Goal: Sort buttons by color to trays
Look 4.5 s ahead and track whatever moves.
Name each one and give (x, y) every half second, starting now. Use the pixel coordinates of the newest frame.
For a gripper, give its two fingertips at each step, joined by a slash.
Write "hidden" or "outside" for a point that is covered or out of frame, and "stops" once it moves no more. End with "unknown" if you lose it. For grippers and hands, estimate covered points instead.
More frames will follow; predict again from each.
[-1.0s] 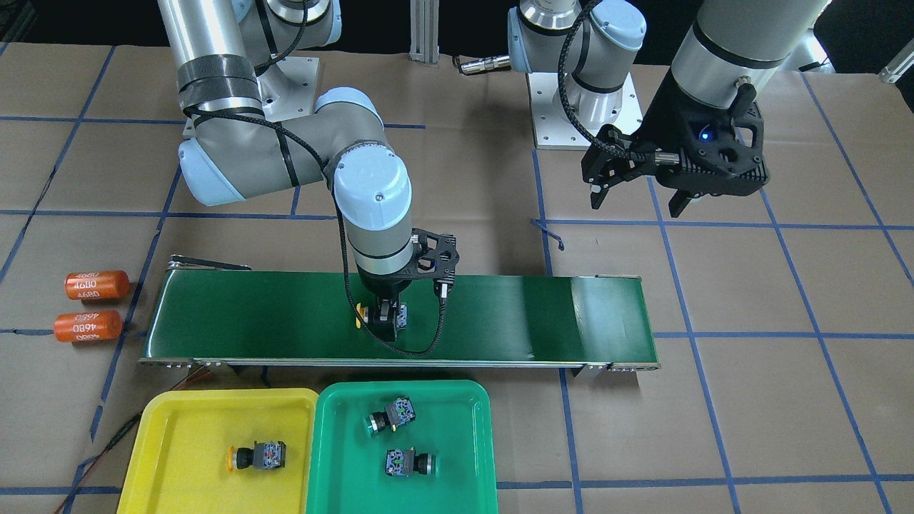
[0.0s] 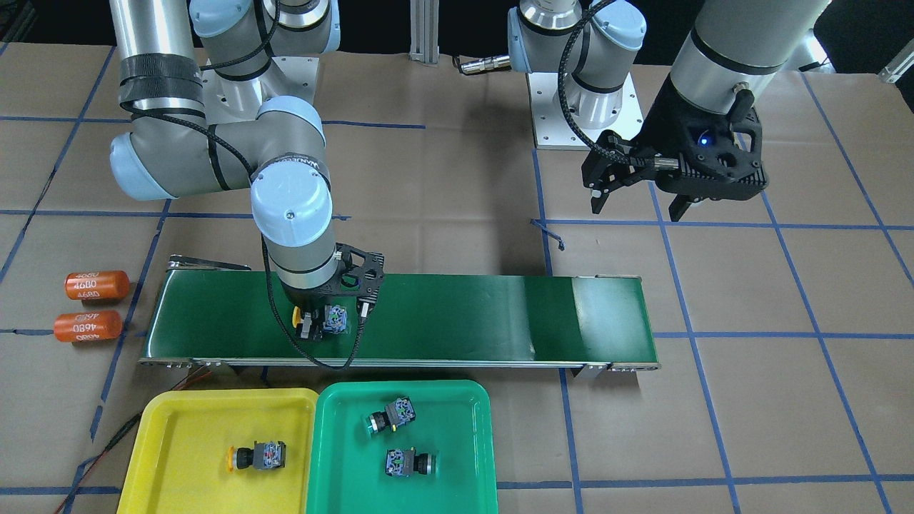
yellow-capped push button: (321, 318) (268, 358) (214, 398) (204, 420) (223, 425) stops
robot's right gripper: (325, 309)/(319, 335) (282, 315)/(276, 339) (211, 363)/(204, 391) (205, 432)/(200, 462) (216, 406)/(210, 442) (184, 383)/(164, 449) (190, 315)/(129, 369) (219, 249)/(142, 259) (243, 224)/(170, 216) (238, 215)/(165, 204)

